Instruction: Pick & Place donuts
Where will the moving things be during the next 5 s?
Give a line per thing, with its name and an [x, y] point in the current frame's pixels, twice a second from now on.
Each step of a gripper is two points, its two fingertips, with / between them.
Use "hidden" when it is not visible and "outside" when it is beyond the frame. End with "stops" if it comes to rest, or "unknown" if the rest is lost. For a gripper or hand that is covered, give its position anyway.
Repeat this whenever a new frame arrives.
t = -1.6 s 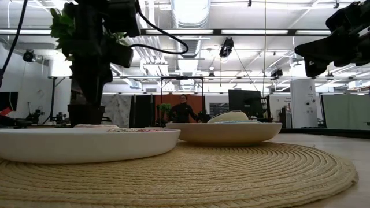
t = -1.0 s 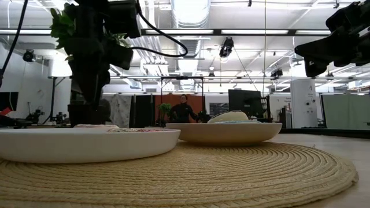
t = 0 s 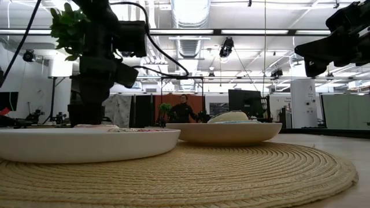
robot's left gripper: [99, 122]/[99, 118] [99, 130]/[99, 127] [101, 136]/[101, 134] [100, 138]/[101, 137] [100, 138]/[100, 137] [97, 133]/[98, 130] [100, 131]/[100, 128] [97, 133]/[97, 130] stops

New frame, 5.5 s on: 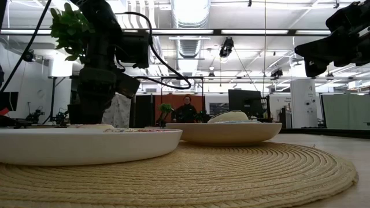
large pink-frosted donut: [91, 133] [93, 126] [102, 116] [135, 98] [158, 102] [175, 95] [182, 95] [199, 89] [199, 106] [196, 115] [191, 117]
robot's left gripper: [98, 132]/[98, 131] [96, 130]/[96, 128] [105, 117]/[106, 115] [136, 97]/[137, 94] [160, 98]/[161, 95] [174, 92]/[175, 89] [175, 93]/[180, 89] [191, 86]/[196, 81] [193, 102]/[198, 98] [190, 111]/[195, 107] [185, 114]/[190, 110]

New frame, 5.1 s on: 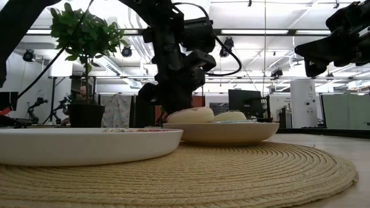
large pink-frosted donut: [190, 117] [190, 118] [192, 119] [197, 118] stops
robot's left gripper: [185, 114]/[190, 110] [184, 114]/[189, 111] [183, 115]/[192, 109] [189, 103]/[199, 93] [182, 99]/[191, 90] [172, 85]/[178, 75] [158, 83]/[161, 75] [139, 84]/[137, 77] [114, 94]/[111, 90] [115, 97]/[110, 94] [126, 99]/[122, 99]

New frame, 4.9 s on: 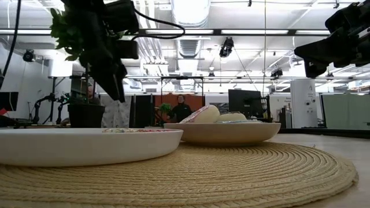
small blue-frosted donut: hidden hidden hidden hidden hidden hidden hidden hidden [142, 124] [140, 116] [137, 112]
robot's left gripper: [124, 97]/[119, 96] [134, 108]/[131, 108] [134, 124]/[129, 125] [138, 125]/[134, 127] [140, 131]/[136, 132] [140, 133]/[137, 134] [140, 133]/[138, 134] [140, 133]/[138, 134] [148, 121]/[147, 121] [145, 115]/[142, 114] [145, 113]/[140, 112]

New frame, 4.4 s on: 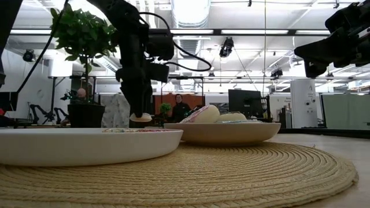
small blue-frosted donut: [140, 117] [137, 113] [134, 109] [124, 96] [104, 80] [82, 83] [71, 104] [65, 125] [69, 130] [73, 134] [75, 136]
robot's left gripper: [146, 115]/[143, 114] [145, 114]/[141, 112] [143, 111]/[136, 109] [137, 89]/[126, 84] [121, 76]/[102, 69] [97, 67]/[67, 56] [89, 99]/[61, 93] [85, 118]/[58, 117] [97, 125]/[75, 124] [97, 129]/[75, 129] [95, 129]/[72, 129]

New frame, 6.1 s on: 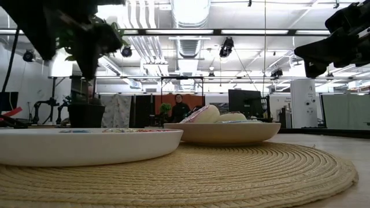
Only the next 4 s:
robot's left gripper: [91, 67]/[57, 51] [22, 13]/outside outside outside outside outside outside outside outside

